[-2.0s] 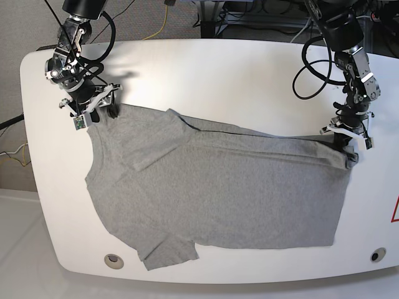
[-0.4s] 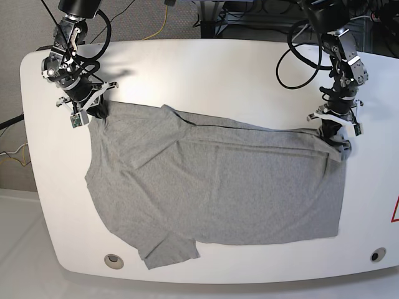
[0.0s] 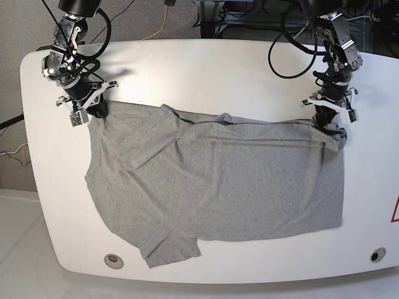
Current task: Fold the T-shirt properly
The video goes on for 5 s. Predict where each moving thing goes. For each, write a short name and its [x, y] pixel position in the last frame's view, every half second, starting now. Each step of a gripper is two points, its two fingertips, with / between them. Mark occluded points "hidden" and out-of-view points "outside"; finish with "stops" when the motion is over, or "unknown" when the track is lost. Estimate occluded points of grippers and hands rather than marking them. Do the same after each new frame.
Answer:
grey T-shirt: [211, 177] [209, 171] [205, 164] [204, 155] [205, 149] [202, 141] [202, 138] [203, 136] [203, 134] [202, 132] [201, 130]
robot's left gripper: [325, 124]/[324, 125] [322, 113]/[322, 113] [324, 102]/[323, 102] [328, 92]/[327, 93] [329, 82]/[328, 82] [332, 77]/[331, 77] [333, 75]/[332, 75] [333, 69]/[332, 69] stops
robot's right gripper: [103, 116]/[102, 116] [90, 112]/[89, 112] [79, 106]/[78, 106] [79, 100]/[78, 100] [78, 98]/[77, 99] [70, 91]/[70, 91] [69, 87]/[68, 87] [72, 84]/[71, 84] [74, 83]/[73, 83] [74, 80]/[73, 80] [69, 74]/[68, 74]

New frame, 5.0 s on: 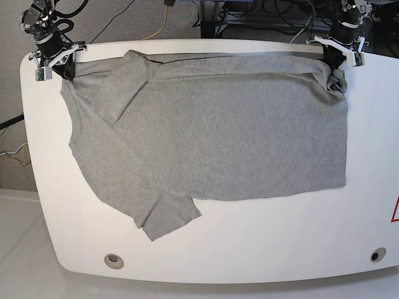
grey T-shirt: [201, 130] [201, 129] [202, 127] [203, 126] [202, 126] [202, 125] [203, 123] stops
robot's left gripper: [334, 66]/[333, 66] [334, 66]/[333, 66] [335, 60]/[334, 60] [335, 60]/[334, 60] [345, 61]/[320, 61] [345, 62]/[320, 61] [348, 57]/[322, 55] [356, 54]/[330, 53] [361, 54]/[335, 54] [368, 66]/[341, 65] [370, 66]/[343, 66]
robot's right gripper: [69, 74]/[68, 74] [71, 73]/[70, 73] [72, 71]/[71, 71] [72, 71]/[71, 71] [76, 71]/[68, 71] [78, 72]/[65, 73] [77, 72]/[64, 73] [77, 74]/[64, 75] [77, 74]/[64, 75] [75, 74]/[61, 76] [74, 75]/[60, 78]

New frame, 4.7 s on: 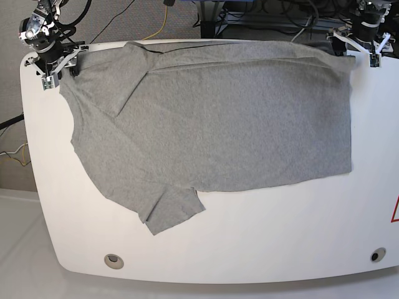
robot's left gripper: [370, 66]/[342, 65] [370, 67]/[343, 66] [373, 80]/[346, 81] [375, 90]/[347, 91] [379, 95]/[352, 95] [398, 113]/[371, 116] outside/[384, 138] [398, 144]/[372, 147] [394, 149]/[369, 153] [382, 150]/[357, 152] [382, 150]/[357, 152]
robot's right gripper: [74, 75]/[60, 78] [74, 75]/[60, 78] [69, 96]/[55, 98] [76, 117]/[61, 120] [76, 121]/[61, 125] [72, 133]/[57, 136] [77, 155]/[62, 160] [87, 165]/[72, 172] [100, 179]/[80, 188] [111, 180]/[92, 188] [115, 184]/[96, 190]

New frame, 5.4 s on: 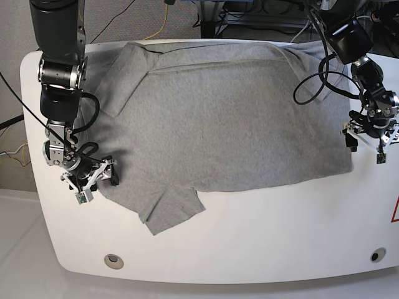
robot's left gripper: [382, 150]/[357, 152] [381, 145]/[356, 147] [381, 145]/[357, 147] [382, 145]/[357, 147] [382, 147]/[357, 148] [368, 161]/[343, 164] [360, 159]/[337, 164] [361, 162]/[339, 168] [358, 166]/[336, 173] [345, 170]/[323, 178] [334, 172]/[318, 176]
robot's right gripper: [116, 185]/[97, 189] [117, 179]/[98, 183] [124, 176]/[106, 179] [120, 175]/[114, 176] [119, 176]/[117, 176] [119, 176]/[116, 176] [116, 174]/[114, 175] stops

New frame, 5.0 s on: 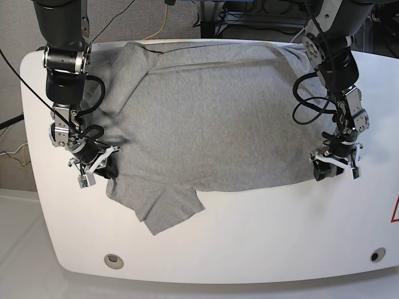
grey T-shirt: [206, 121] [206, 119] [205, 115] [205, 115] [204, 115] [204, 116] [206, 124] [205, 125] [203, 122] [200, 118] [197, 114]
robot's left gripper: [334, 172]/[318, 176] [328, 166]/[327, 166] [335, 159]/[334, 159] [337, 160]/[336, 160] [337, 157]/[335, 157] [342, 168]/[340, 168] [348, 185]/[347, 185] [341, 182]/[340, 182] [338, 171]/[337, 171] [338, 165]/[336, 165] [335, 164]/[333, 164]
robot's right gripper: [114, 173]/[111, 174] [114, 174]/[111, 174] [114, 174]/[111, 174] [112, 175]/[111, 176] [106, 177]/[104, 178] [104, 180]/[103, 180] [103, 186]/[101, 187] [98, 189]/[97, 190] [90, 178]/[88, 179] [82, 170]/[80, 170] [75, 169]/[73, 169]

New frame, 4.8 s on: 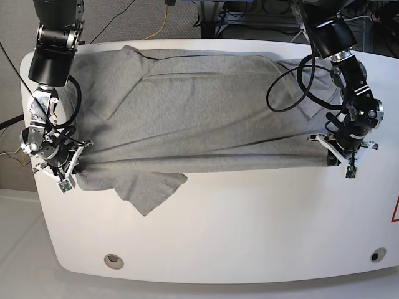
grey T-shirt: [198, 116] [195, 111] [194, 111] stops
robot's left gripper: [335, 165]/[333, 165] [334, 155]/[333, 155] [335, 147]/[333, 146] [334, 140]/[333, 140] [334, 141]/[332, 141] [330, 138]/[329, 138] stops
robot's right gripper: [77, 171]/[75, 172] [66, 161]/[65, 161] [66, 152]/[64, 153] [66, 151]/[64, 152] [82, 168]/[62, 178] [97, 168]/[78, 175] [108, 173]/[87, 180] [115, 173]/[95, 178] [114, 171]/[98, 174] [107, 170]/[105, 171] [102, 169]/[100, 169]

